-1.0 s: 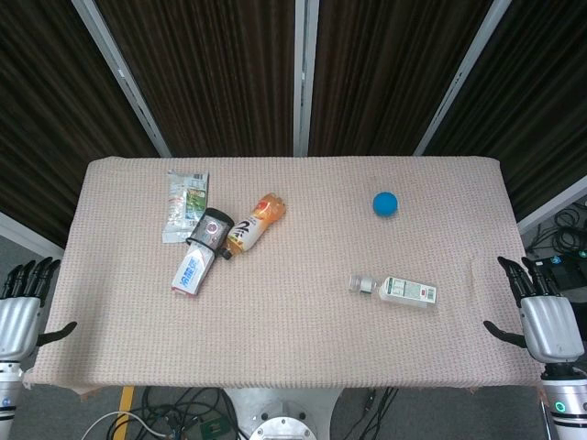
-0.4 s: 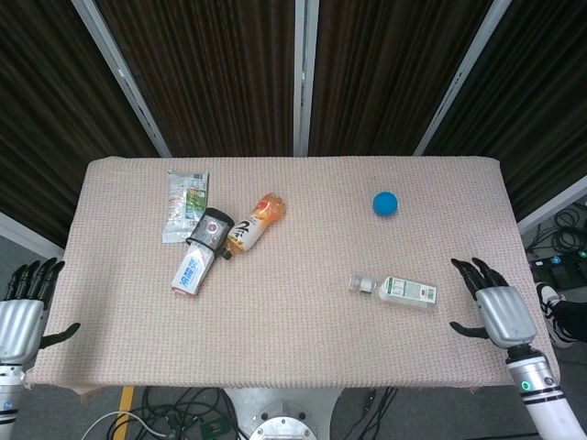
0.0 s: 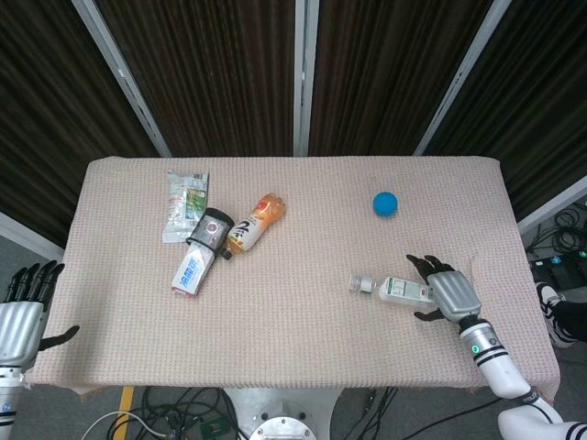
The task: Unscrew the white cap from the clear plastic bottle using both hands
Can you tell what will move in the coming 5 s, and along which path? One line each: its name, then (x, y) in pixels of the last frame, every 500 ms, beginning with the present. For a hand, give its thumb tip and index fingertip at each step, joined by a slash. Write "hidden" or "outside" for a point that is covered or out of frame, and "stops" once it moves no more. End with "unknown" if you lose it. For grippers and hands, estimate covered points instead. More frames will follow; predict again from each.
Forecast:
clear plastic bottle: (396, 291) (392, 290) (336, 286) (275, 277) (256, 274) stops
white bottle cap: (355, 284) (351, 283) (288, 286) (226, 278) (207, 276) stops
left hand: (79, 327)/(64, 265) (83, 323)/(69, 260) (121, 300)/(115, 234) (164, 297)/(165, 230) (189, 291)/(190, 222) (202, 290)/(205, 221) (208, 291)/(212, 221) (214, 294)/(219, 225) (215, 293)/(221, 224) (219, 295)/(226, 226) (218, 297)/(227, 228)
right hand: (415, 313)/(406, 256) (409, 306)/(405, 276) (354, 302)/(347, 271) (295, 292)/(286, 261) (278, 288)/(268, 258) stops

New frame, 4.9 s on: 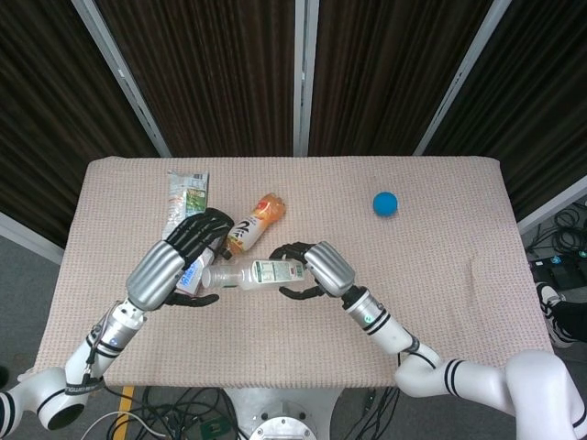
clear plastic bottle: (258, 274) (256, 278) (259, 276) (256, 278) (260, 274) (261, 276) (261, 275) (262, 274) (263, 272) (304, 266) (317, 269)
white bottle cap: (208, 277) (206, 282) (209, 279) (206, 282) (210, 278) (211, 279) (212, 279) (211, 277) (207, 276) (184, 273) (194, 301)
left hand: (218, 297)/(227, 228) (218, 296)/(227, 229) (215, 295)/(225, 229) (216, 297)/(227, 230) (214, 298)/(225, 242) (213, 296)/(223, 259) (212, 291)/(221, 266) (214, 290)/(220, 268) (211, 289)/(217, 267) (186, 284)/(193, 263) (192, 312)/(201, 291)
right hand: (280, 289)/(270, 258) (279, 292)/(268, 262) (281, 291)/(271, 260) (279, 292)/(269, 262) (282, 290)/(272, 260) (283, 291)/(273, 260) (284, 291)/(274, 259) (283, 290)/(274, 258) (286, 289)/(277, 258) (325, 280)/(315, 250) (339, 282)/(329, 254)

